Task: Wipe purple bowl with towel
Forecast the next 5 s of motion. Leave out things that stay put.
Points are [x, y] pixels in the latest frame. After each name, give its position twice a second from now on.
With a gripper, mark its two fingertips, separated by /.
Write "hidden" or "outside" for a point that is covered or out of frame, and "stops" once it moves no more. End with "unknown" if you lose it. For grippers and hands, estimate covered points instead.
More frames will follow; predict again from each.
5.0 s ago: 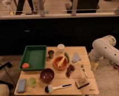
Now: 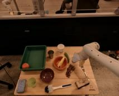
robot's right gripper: [80, 66]/[77, 54] [78, 65]/[75, 54] [78, 65]/[75, 55] [77, 65]/[74, 55] [77, 65]/[74, 55] [77, 66]/[74, 56] [77, 66]/[74, 56] [76, 65]/[74, 58] [76, 64]/[74, 59] [76, 65]/[74, 55] [76, 64]/[73, 54]

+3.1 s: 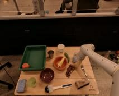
robot's right gripper: [77, 66]/[74, 56] [77, 66]/[74, 57] [76, 64]/[74, 59] [77, 65]/[74, 55] [75, 64]/[73, 54] [75, 64]/[73, 55] [76, 63]/[74, 57] [76, 60]/[76, 59] [76, 59]/[76, 59] [77, 59]/[77, 58] [78, 58]/[78, 57]

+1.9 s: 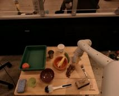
light blue-gray towel: [75, 59] [75, 58] [75, 58] [76, 58] [76, 57] [76, 57] [77, 57] [77, 56] [77, 56] stops
robot's right gripper: [76, 64]/[73, 54] [75, 64]/[73, 55] [76, 63]/[74, 56] [76, 60]/[75, 58] [76, 59]/[76, 59] [77, 59]/[77, 58] [78, 58]/[77, 57] [77, 57]/[77, 56] [79, 57]/[79, 56] [78, 56]/[78, 55] [78, 56]/[78, 55]

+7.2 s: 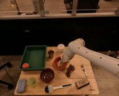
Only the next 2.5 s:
light blue-gray towel: [61, 62] [57, 64] [54, 67] [50, 69] [49, 70] [49, 70]
robot's right gripper: [62, 61]/[62, 60] [58, 63]/[58, 62] [54, 66]/[53, 65] [51, 68]/[51, 67] [50, 69]/[49, 68] [50, 69]/[49, 69]

